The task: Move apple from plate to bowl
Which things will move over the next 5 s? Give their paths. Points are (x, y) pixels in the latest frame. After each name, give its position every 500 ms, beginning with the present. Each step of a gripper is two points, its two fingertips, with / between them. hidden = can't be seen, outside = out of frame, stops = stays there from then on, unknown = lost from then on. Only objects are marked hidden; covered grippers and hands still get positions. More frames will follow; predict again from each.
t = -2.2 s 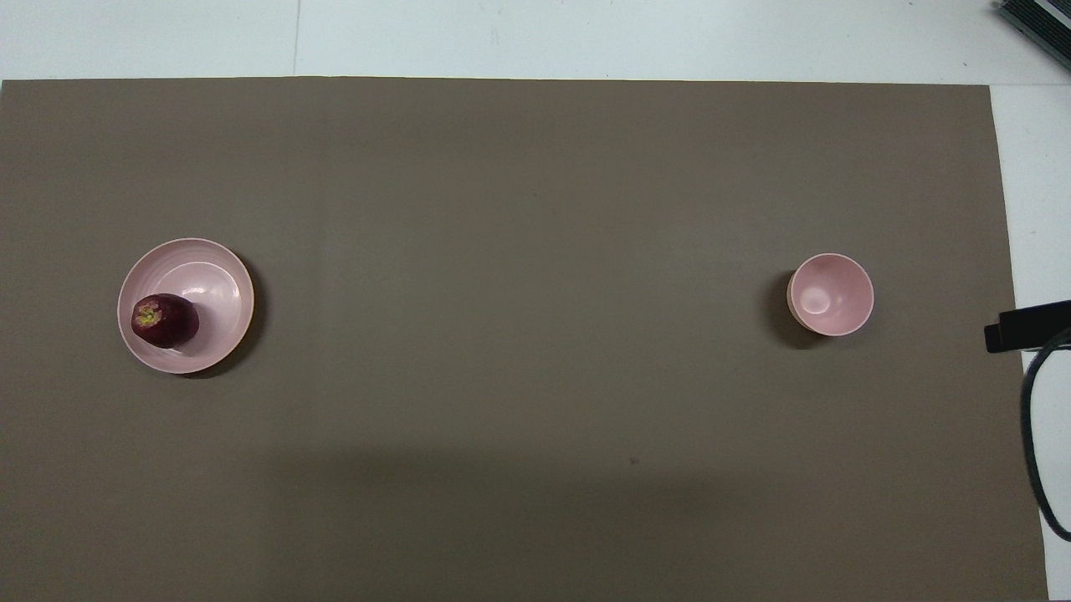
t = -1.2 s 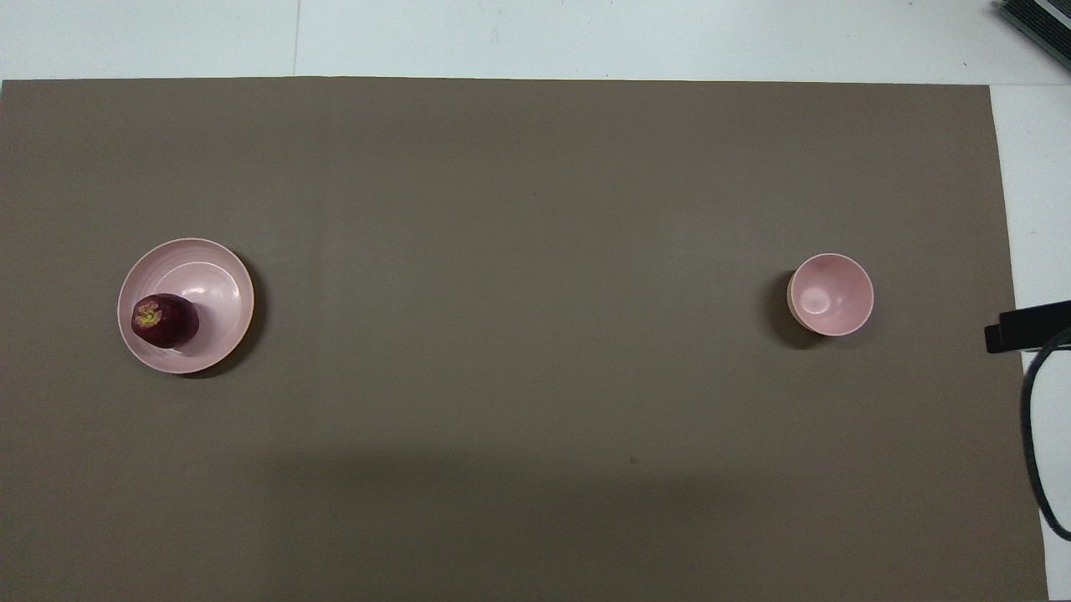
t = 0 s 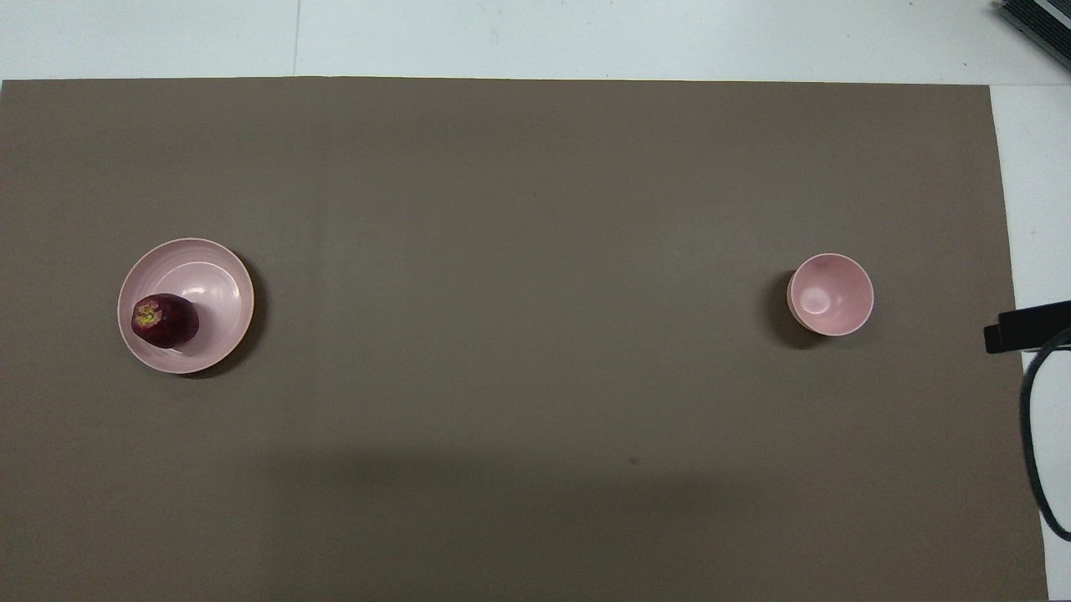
dark red apple: (164, 319) (164, 319) (164, 319) (164, 319) (163, 319) (156, 307) (183, 268) (285, 252) (400, 258) (487, 260) (542, 257)
robot's left gripper: outside (73, 294)/outside (116, 298)/(38, 299) (164, 303)/(96, 304) (186, 306)/(125, 307) (174, 296)/(133, 296) (181, 243)/(137, 242) (303, 224)/(262, 228) (419, 229)/(385, 241) (501, 227)/(469, 244) (555, 224)/(522, 242)
robot's right gripper: outside/(995, 339) outside/(994, 339) outside/(994, 339) outside/(992, 340) outside/(985, 332) (1032, 312)/(935, 313) (970, 301)/(880, 306) (888, 307)/(807, 307) (745, 297)/(682, 259) (656, 259)/(627, 185) (626, 277)/(604, 199)

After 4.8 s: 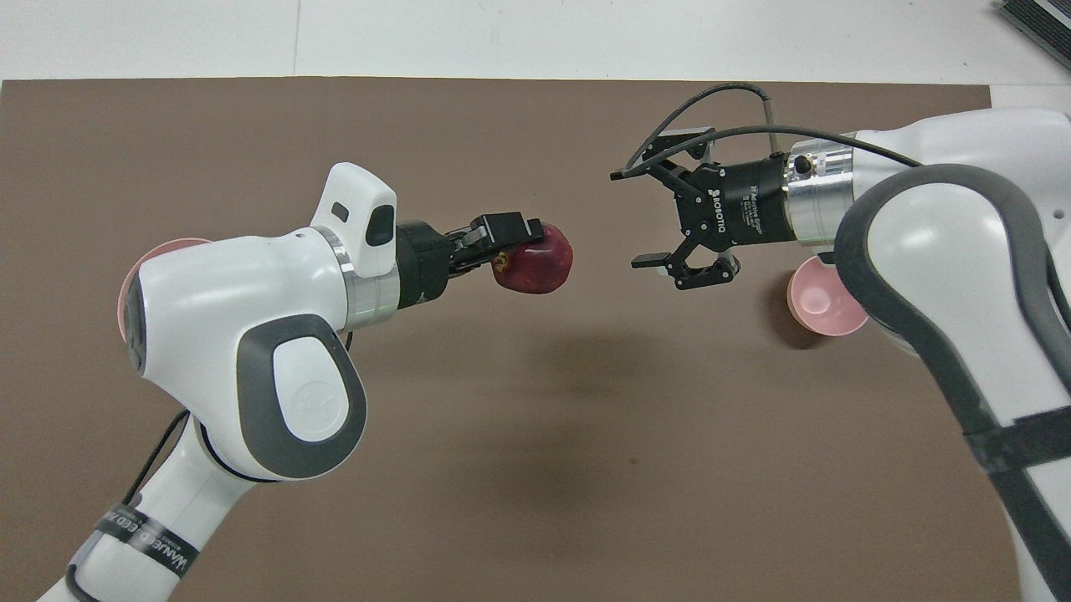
dark red apple: (532, 258) (561, 256) (569, 260) (579, 264) (580, 263) (594, 265) (658, 266) (745, 285) (822, 292) (856, 296) (848, 293)
robot's left gripper: (539, 225)/(507, 243) (566, 222)/(532, 240) (574, 225)/(539, 242) (585, 231)/(550, 248) (584, 229)/(549, 246) (593, 234)/(557, 251) (587, 224)/(530, 249) (472, 215)/(412, 228) (295, 218)/(216, 218) (173, 241)/(77, 245) (136, 254)/(34, 259)
robot's right gripper: (634, 258)/(615, 179) (619, 303)/(593, 227) (618, 304)/(593, 227) (603, 297)/(579, 218) (589, 296)/(567, 229) (599, 300)/(576, 234) (663, 291)/(638, 231) (761, 302)/(717, 273) (849, 286)/(799, 281) (877, 291)/(830, 297) (871, 283)/(823, 289)

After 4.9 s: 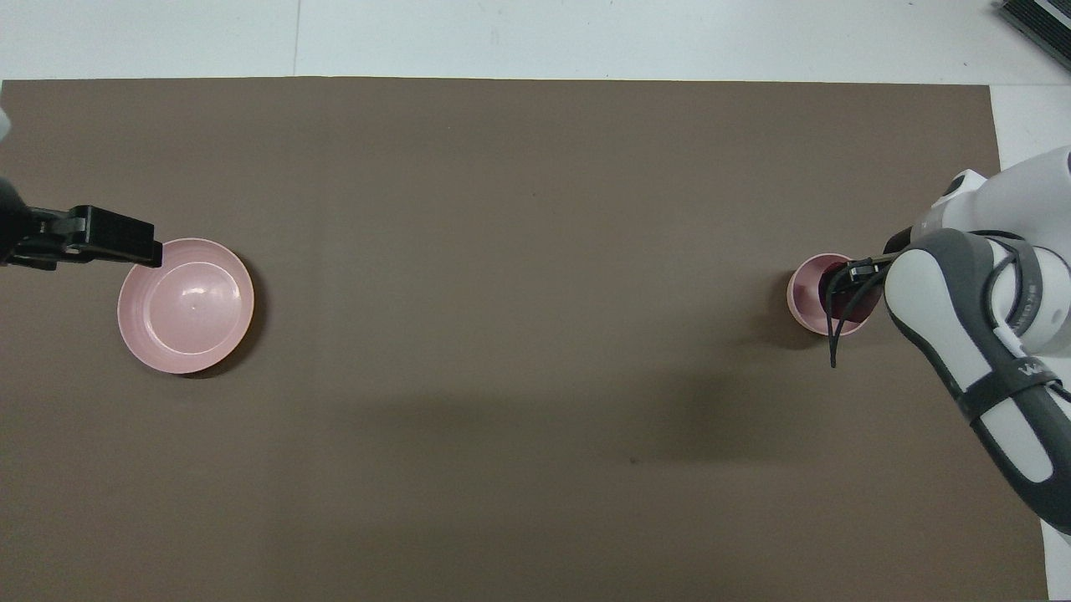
dark red apple: (850, 293) (841, 294) (835, 296) (830, 296) stops
robot's left gripper: (150, 254)/(49, 257) (61, 271)/outside (38, 295)/outside (35, 300)/outside stops
robot's right gripper: (873, 284)/(825, 289) (864, 287)/(817, 292) (857, 289)/(810, 293) (853, 289)/(807, 293) (861, 286)/(806, 291) (878, 253)/(818, 259) (927, 253)/(851, 253) (1059, 271)/(965, 266) outside/(1008, 299) outside/(1002, 311) outside/(988, 316)

